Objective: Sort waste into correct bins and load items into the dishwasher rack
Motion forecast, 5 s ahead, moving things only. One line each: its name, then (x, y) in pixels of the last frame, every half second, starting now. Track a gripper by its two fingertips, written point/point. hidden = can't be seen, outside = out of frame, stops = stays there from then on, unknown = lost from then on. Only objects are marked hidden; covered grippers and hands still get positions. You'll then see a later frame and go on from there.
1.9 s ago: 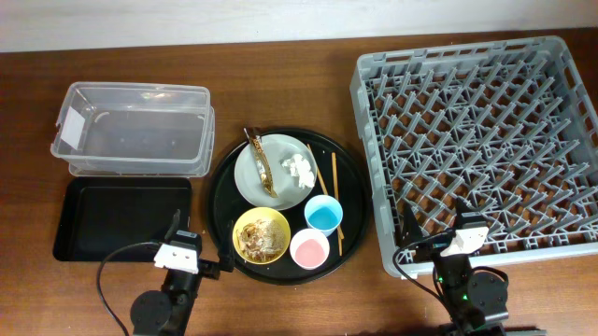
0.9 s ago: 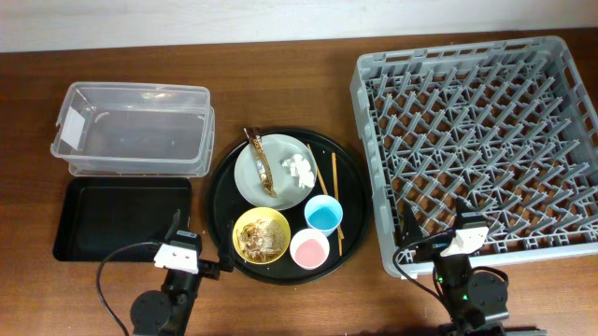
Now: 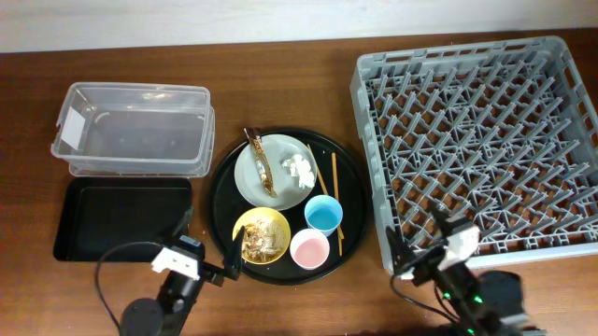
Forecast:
pink cup: (309, 249) (309, 249) (306, 248) (317, 245) (330, 261) (352, 245) (386, 224) (410, 213) stops
blue cup: (323, 215) (323, 215) (323, 215) (324, 196) (324, 192) (324, 192) (324, 192) (324, 192) (321, 198) (314, 211) (308, 221)
robot's left gripper: (193, 208)/(241, 226) (223, 212)/(264, 233) (286, 238)/(297, 242) (286, 232)/(286, 232) (319, 245)/(319, 245) (317, 232)/(319, 254) (286, 213)/(311, 238) (268, 198)/(302, 221) (327, 147)/(349, 158) (334, 183)/(334, 183) (280, 209)/(308, 219)
robot's right gripper: (388, 227)/(430, 210) (400, 256)/(443, 233) (398, 262)/(440, 242) (389, 269)/(426, 254) (359, 293)/(360, 249) (339, 286)/(340, 260) (431, 237)/(457, 242) (396, 207)/(436, 211) (402, 218)/(446, 219) (400, 217)/(444, 219) (399, 229)/(443, 231)

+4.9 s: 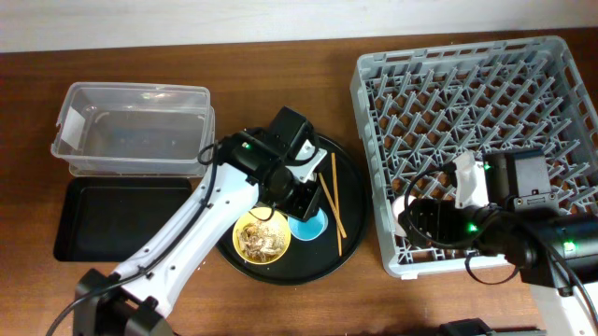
blue cup: (307, 221) (311, 219) (315, 218) (319, 218) (412, 208) (468, 209) (461, 213) stops
yellow bowl: (262, 235) (262, 235) (262, 235) (262, 235) (262, 235) (262, 235) (262, 235) (252, 227) (195, 209) (159, 198) (158, 195)
food scraps: (261, 239) (261, 239) (261, 239) (261, 239) (261, 239) (261, 239) (261, 239) (251, 232) (187, 220) (146, 220) (142, 225)
robot's left gripper: (300, 206)/(317, 213) (290, 212)/(310, 217) (290, 195)/(290, 195) (296, 217)/(296, 217) (270, 202)/(295, 219) (266, 203)/(293, 218) (259, 223)/(304, 233) (290, 243)/(290, 243) (193, 196)/(193, 196) (151, 180)/(151, 180) (157, 186)/(157, 186)
robot's right gripper: (400, 221)/(444, 223) (383, 265)/(424, 256) (373, 231)/(413, 215) (318, 256)/(320, 225) (457, 222)/(483, 231) (452, 203)/(491, 219) (433, 229)/(479, 235) (430, 242)/(476, 246) stops

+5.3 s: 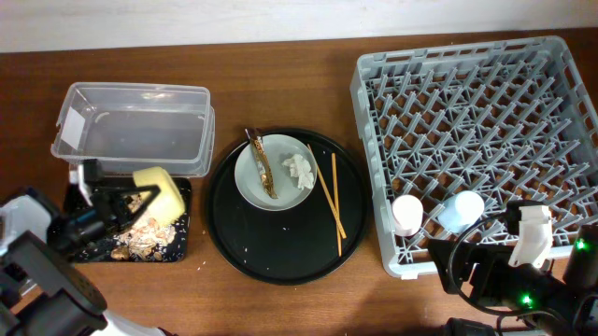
yellow bowl: (160, 195) (238, 221) (263, 246) stops
gold wrapper: (261, 162) (261, 162) (261, 162) (248, 152) (205, 138) (156, 141) stops
crumpled white tissue: (299, 171) (299, 171) (299, 171) (299, 171) (299, 171) (299, 173) (276, 172) (185, 144) (172, 161) stops
robot's left gripper: (159, 186)/(159, 186) (275, 231)/(275, 231) (265, 212)/(304, 219) (268, 184)/(268, 184) (185, 123)/(190, 121) (288, 149)/(314, 158) (288, 159)/(288, 159) (166, 136)/(206, 132) (129, 189)/(197, 189) (112, 233)/(182, 234) (135, 209)/(199, 222)

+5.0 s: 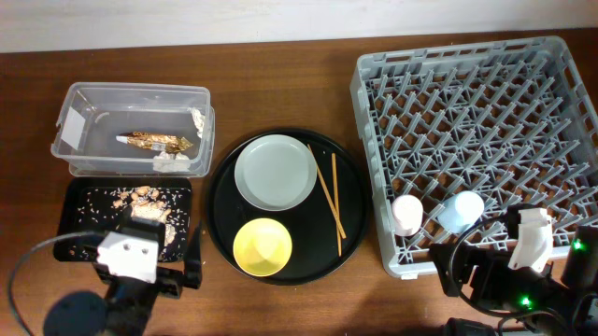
yellow bowl: (263, 246) (263, 246) (263, 246) (263, 246) (263, 246) (263, 246) (284, 236) (462, 138) (491, 129) (506, 133) (516, 141)
robot's left gripper: (134, 207)/(199, 221) (171, 213)/(223, 226) (182, 211)/(231, 226) stops
robot's right gripper: (431, 249)/(479, 255) (431, 249)/(479, 255) (431, 249)/(479, 255) (413, 268)/(457, 263) (339, 261)/(377, 233) (268, 252)/(301, 245) (308, 239)/(308, 239) (493, 154)/(494, 154) (530, 145)/(530, 145) (466, 146)/(477, 147) (424, 132)/(453, 137)

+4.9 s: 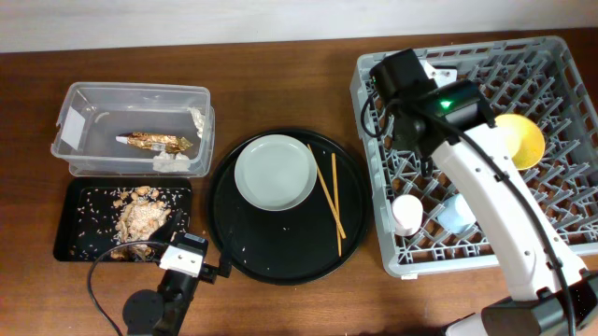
yellow bowl: (516, 141) (514, 141) (512, 141) hidden (488, 119) (478, 123) (463, 130) hidden (431, 180) (431, 180) hidden
grey plate: (276, 172) (276, 172) (276, 172) (276, 172) (276, 172) (276, 172) (276, 172) (276, 172) (276, 172) (278, 178) (304, 164)
wooden chopstick: (327, 191) (327, 191) (327, 191) (327, 191) (327, 191) (327, 191) (327, 191) (327, 191) (327, 191) (332, 192) (308, 199)
robot's right gripper: (420, 133)/(449, 135) (544, 141)/(565, 164) (532, 162)/(532, 162) (518, 118)/(519, 118) (503, 126)/(503, 126) (478, 127)/(481, 127) (465, 136)/(465, 136) (433, 169)/(445, 167) (337, 171)/(365, 169) (295, 208)/(309, 212) (313, 212)/(313, 212)

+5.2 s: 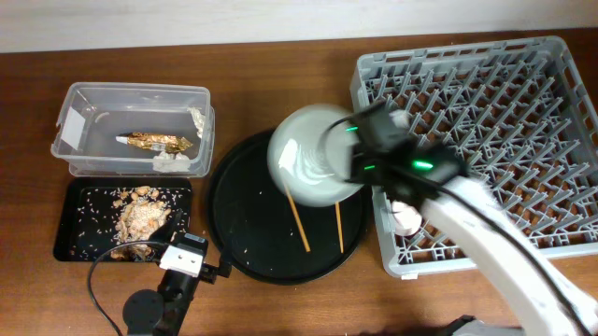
grey plate: (319, 155) (452, 117) (472, 123) stops
wooden chopstick: (292, 203) (286, 204) (289, 203) (289, 203) (298, 197) (381, 135) (398, 117) (397, 116) hidden hidden (400, 113)
robot's right gripper: (370, 162)/(370, 162) (516, 118)/(516, 118) (463, 119)/(481, 118) (293, 208)/(312, 202) (303, 230)/(303, 230) (400, 145)/(402, 145) (335, 196)/(352, 192) (353, 104)/(364, 105) (343, 115)/(344, 115) (316, 90)/(330, 88) (342, 118)/(353, 116)

